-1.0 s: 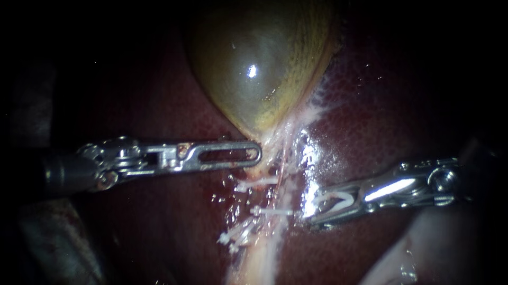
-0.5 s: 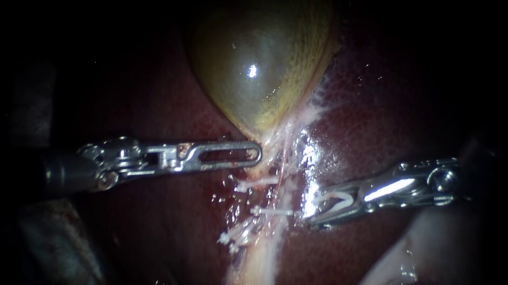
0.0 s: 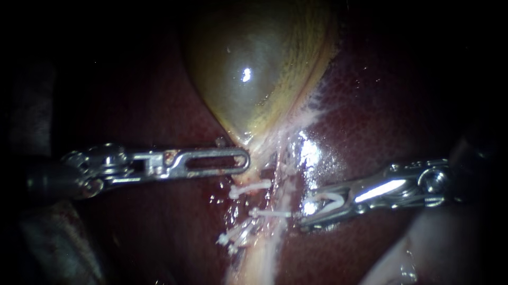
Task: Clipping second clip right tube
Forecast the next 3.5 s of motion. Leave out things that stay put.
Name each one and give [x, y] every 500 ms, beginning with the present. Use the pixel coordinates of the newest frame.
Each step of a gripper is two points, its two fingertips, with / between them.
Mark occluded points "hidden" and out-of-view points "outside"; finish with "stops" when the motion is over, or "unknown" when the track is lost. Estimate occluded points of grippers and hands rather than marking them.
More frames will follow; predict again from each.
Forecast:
white surgical clip: [322, 207] [312, 206] [297, 201] [286, 199] [276, 198] [265, 197] [259, 203] [256, 201]
yellow-green gallbladder: [256, 65] [252, 66] [247, 68] stops
left gripper: [249, 160]/[247, 163] [235, 157]/[233, 160] [222, 155]/[220, 159] stops
right gripper: [297, 228]/[303, 201] [286, 226]/[294, 199] [272, 218]/[280, 195] [261, 215]/[271, 193] [251, 213]/[261, 192] [241, 211]/[252, 191] [236, 215]/[245, 199] [233, 209]/[242, 196]

